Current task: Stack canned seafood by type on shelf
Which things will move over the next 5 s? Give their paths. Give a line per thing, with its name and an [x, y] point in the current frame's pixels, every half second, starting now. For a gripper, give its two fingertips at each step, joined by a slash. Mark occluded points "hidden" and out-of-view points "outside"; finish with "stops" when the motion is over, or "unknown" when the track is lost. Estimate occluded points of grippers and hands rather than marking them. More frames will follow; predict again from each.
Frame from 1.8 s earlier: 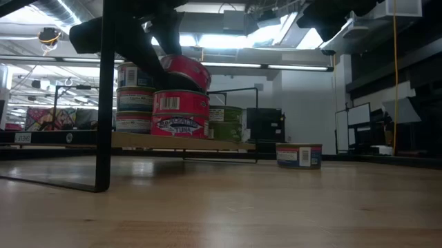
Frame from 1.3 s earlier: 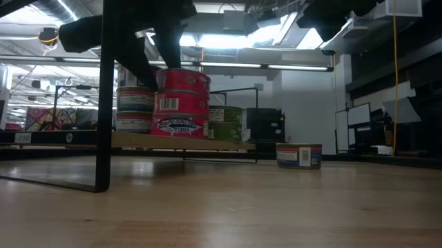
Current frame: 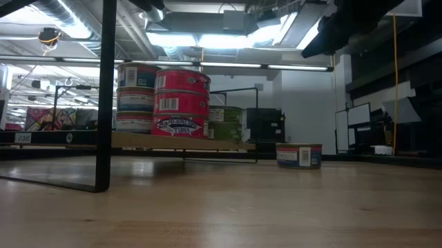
blue seafood can: [299, 156] [299, 156] [299, 156] [298, 156] [296, 156] [295, 156] [290, 152] [285, 147] [275, 143] [258, 143] [251, 143]
robot's left gripper: [163, 9]/[151, 11] [163, 8]/[151, 9] [162, 9]/[151, 8] [162, 9]/[151, 8] [162, 9]/[152, 9] [162, 9]/[152, 9] [162, 9]/[152, 8] outside [201, 1]/outside [224, 12]/[226, 7] [224, 14]/[225, 9]
robot's right gripper: [311, 39]/[303, 49] [336, 109]/[312, 99] [324, 147]/[306, 135] [327, 150]/[309, 141] [327, 152]/[309, 142] [323, 158]/[309, 150] [317, 154]/[316, 153] [334, 158]/[334, 158] [336, 152]/[336, 152] [329, 150]/[326, 150] [329, 145]/[314, 149]

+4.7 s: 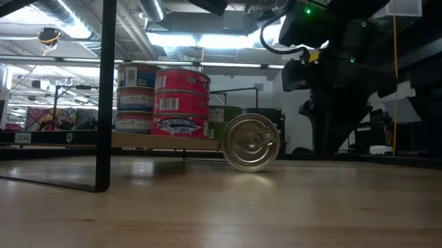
blue seafood can: [251, 143] [251, 143] [251, 143] [252, 143] [252, 143] [251, 143] [262, 136] [267, 94] [258, 47] [245, 12] [243, 2]
robot's left gripper: [224, 13]/[226, 8] [223, 14]/[225, 9] [223, 14]/[225, 9] [223, 14]/[225, 9] [223, 14]/[225, 9] [223, 14]/[225, 9] [223, 13]/[225, 9] outside outside outside outside
robot's right gripper: [326, 147]/[317, 148] [324, 142]/[307, 147] [290, 131]/[282, 136] [267, 122]/[266, 127] [261, 117]/[261, 126] [265, 140]/[265, 146] [272, 133]/[271, 141] [282, 73]/[282, 93] [257, 7]/[259, 31] outside/[247, 0] outside

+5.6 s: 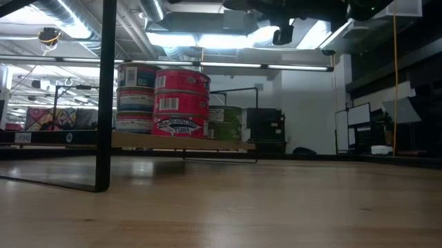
blue seafood can: [243, 1] [243, 1] [243, 0] [244, 0] [244, 0] [240, 0] [234, 0] [228, 0] [199, 8] [170, 26] [144, 49]
robot's left gripper: outside outside outside outside/[234, 2] outside/[238, 0] outside/[238, 0] outside outside outside/[196, 3] [166, 13]/[162, 28] [146, 42]/[139, 53]

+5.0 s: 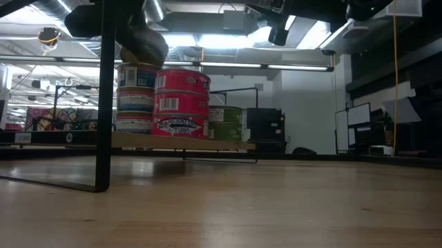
robot's left gripper: [146, 42]/[139, 53] [147, 46]/[137, 57] [147, 47]/[135, 60] [154, 49]/[140, 62] [156, 44]/[142, 56] [175, 19]/[169, 26] outside stops
robot's right gripper: outside outside outside outside outside/[251, 16] outside/[261, 12] outside/[301, 39] [438, 16]/[390, 62] outside outside outside

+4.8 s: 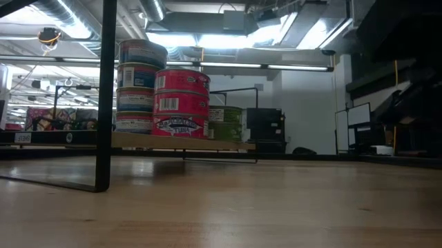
blue seafood can: hidden hidden [398, 174] [344, 168] [295, 154] [293, 141] [298, 128] [298, 124] [299, 143] [290, 142] [281, 142]
robot's left gripper: outside outside outside outside outside [238, 13]/outside [236, 15]/outside stops
robot's right gripper: outside outside [424, 147]/[423, 147] [312, 142]/[312, 142] [289, 126]/[289, 126] [281, 96]/[281, 96] [291, 85]/[291, 85] [298, 78]/[298, 78] [305, 105]/[305, 105] [309, 108]/[305, 104] [314, 99]/[298, 86]

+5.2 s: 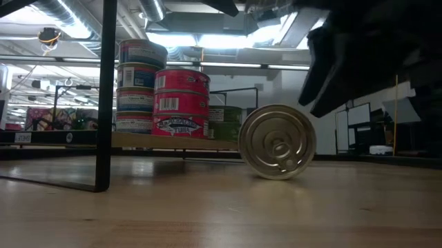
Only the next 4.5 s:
blue seafood can: [277, 142] [279, 142] [280, 142] [279, 142] [276, 142] [269, 142] [265, 141] [267, 118] [246, 65] [207, 1]
robot's left gripper: [237, 13]/outside [237, 14]/[246, 0] [237, 14]/[246, 1] [237, 14]/[245, 1] [233, 17]/[241, 5] [232, 18]/[240, 6] outside outside outside outside
robot's right gripper: [315, 104]/[302, 95] [315, 125]/[306, 124] [320, 130]/[303, 125] [318, 130]/[298, 125] [304, 125]/[284, 124] [294, 117]/[274, 122] [284, 113]/[270, 119] [296, 97]/[285, 113] [253, 9]/[253, 39] outside

